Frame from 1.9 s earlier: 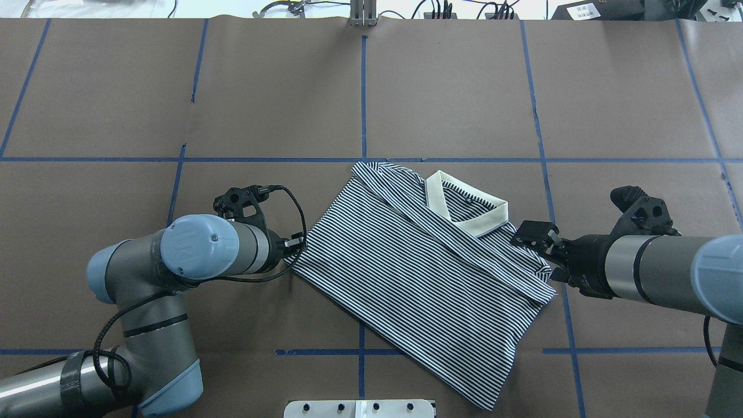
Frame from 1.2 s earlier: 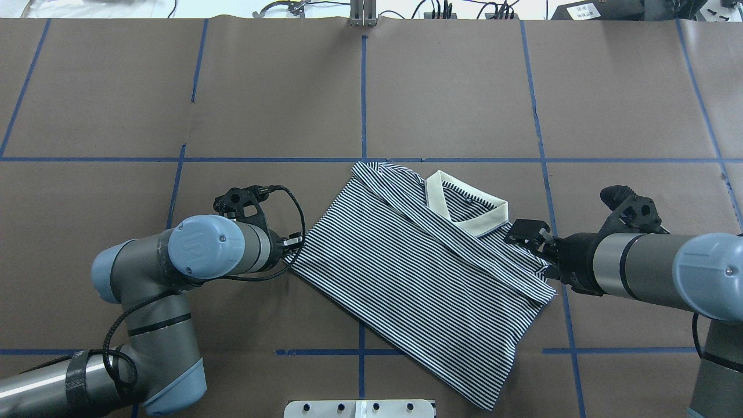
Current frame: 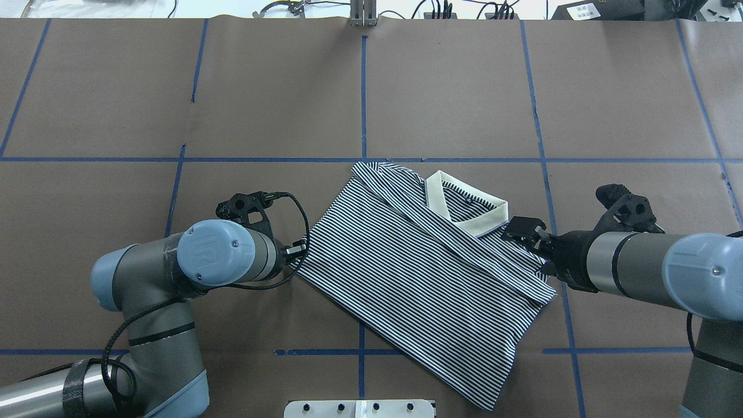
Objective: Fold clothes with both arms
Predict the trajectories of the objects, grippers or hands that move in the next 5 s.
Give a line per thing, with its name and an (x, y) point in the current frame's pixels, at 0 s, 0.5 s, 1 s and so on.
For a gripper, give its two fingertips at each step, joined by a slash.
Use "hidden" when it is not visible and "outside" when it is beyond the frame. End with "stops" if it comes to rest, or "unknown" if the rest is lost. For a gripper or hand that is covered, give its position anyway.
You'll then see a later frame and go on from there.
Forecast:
striped shirt with white collar: (427, 275) (427, 275) (426, 274) (399, 260) (355, 218) (341, 203) (337, 197) stops
robot's left gripper: (274, 263)/(295, 256) (281, 262)/(300, 256) (286, 257)/(293, 255) (268, 208)/(269, 207) (270, 117)/(271, 116) (278, 80)/(282, 79) (253, 101)/(272, 97) (244, 108)/(264, 104) stops
robot's right gripper: (505, 235)/(541, 266) (507, 233)/(543, 263) (507, 233)/(543, 263) (503, 232)/(539, 262) (493, 228)/(528, 259) (470, 223)/(505, 254) (406, 241)/(447, 264) (360, 269)/(406, 275) (349, 273)/(393, 271) (360, 273)/(404, 270) (392, 271)/(436, 266)

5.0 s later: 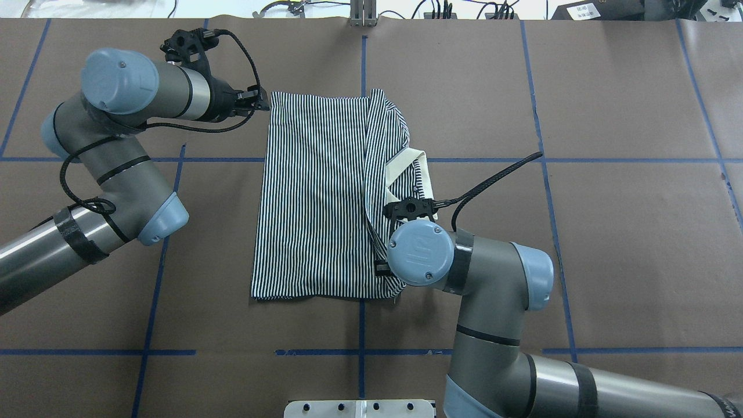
robot's right gripper: (391, 271)/(435, 267) (419, 266)/(463, 259) (388, 251)/(432, 246) (367, 251)/(406, 245) (375, 253)/(394, 249) (387, 256)/(387, 256) (409, 261)/(409, 261) (411, 254)/(417, 253) (380, 246)/(410, 241) (368, 260)/(394, 254) (381, 257)/(382, 257)

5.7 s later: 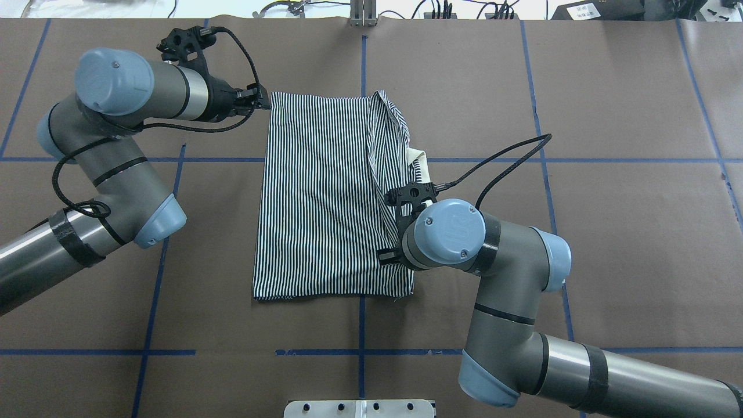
robot's left gripper: (248, 111)/(268, 105) (249, 111)/(268, 105) (248, 111)/(268, 105) (249, 111)/(268, 104) (249, 110)/(269, 104) (249, 110)/(269, 104) (250, 110)/(270, 103) (250, 109)/(270, 103) (249, 108)/(269, 102) (244, 131)/(264, 121) (243, 218)/(264, 204)
robot's right gripper: (404, 256)/(404, 256) (415, 264)/(416, 263) (407, 260)/(424, 257) (397, 249)/(424, 254) (393, 253)/(419, 268) (391, 261)/(419, 280) (393, 262)/(420, 282) (403, 270)/(410, 275) (400, 268)/(401, 269) stops

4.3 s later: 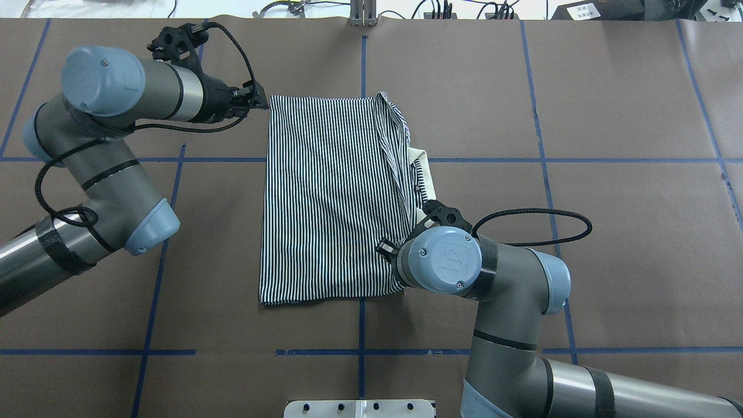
striped shirt with white collar: (342, 200) (342, 200) (342, 200) (342, 200) (342, 200) (342, 201) (343, 204) (348, 220) (353, 236) (358, 230) (362, 207)
robot's left gripper: (246, 114)/(266, 106) (239, 178)/(259, 165) (255, 269)/(277, 253) (257, 298)/(280, 282) (253, 303)/(276, 289) (254, 306)/(274, 294) (258, 308)/(270, 302) (265, 305)/(266, 305) (267, 306)/(268, 306) (268, 288)/(268, 288) (281, 212)/(281, 212)
robot's right gripper: (399, 266)/(401, 267) (402, 268)/(403, 269) (402, 270)/(403, 271) (403, 271)/(404, 272) (402, 271)/(404, 272) (402, 272)/(403, 273) (402, 272)/(404, 273) (403, 271)/(404, 272) (409, 290)/(410, 291) (427, 277)/(429, 278) (423, 198)/(424, 199)

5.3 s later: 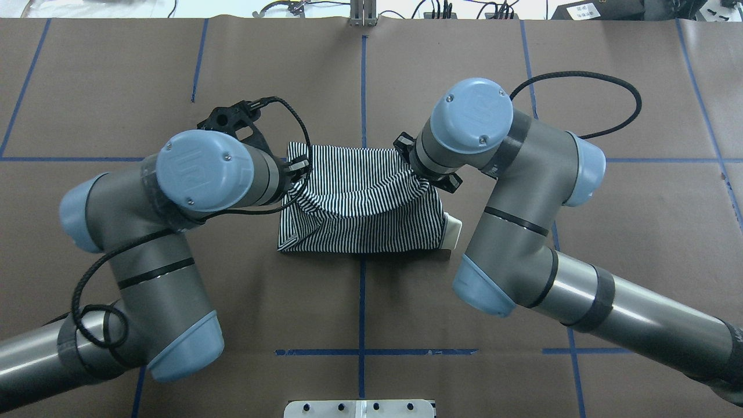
striped shirt with white collar: (363, 201) (362, 188) (362, 180) stops
robot's left gripper: (287, 183)/(287, 183) (286, 129)/(287, 129) (271, 102)/(295, 99) (257, 109)/(300, 103) (126, 88)/(170, 98) outside outside outside outside outside outside
robot's right gripper: (418, 173)/(419, 175) (412, 137)/(413, 138) (416, 99)/(432, 109) (426, 80)/(461, 101) (536, 84)/(576, 97) (687, 98)/(729, 101) outside outside outside outside outside

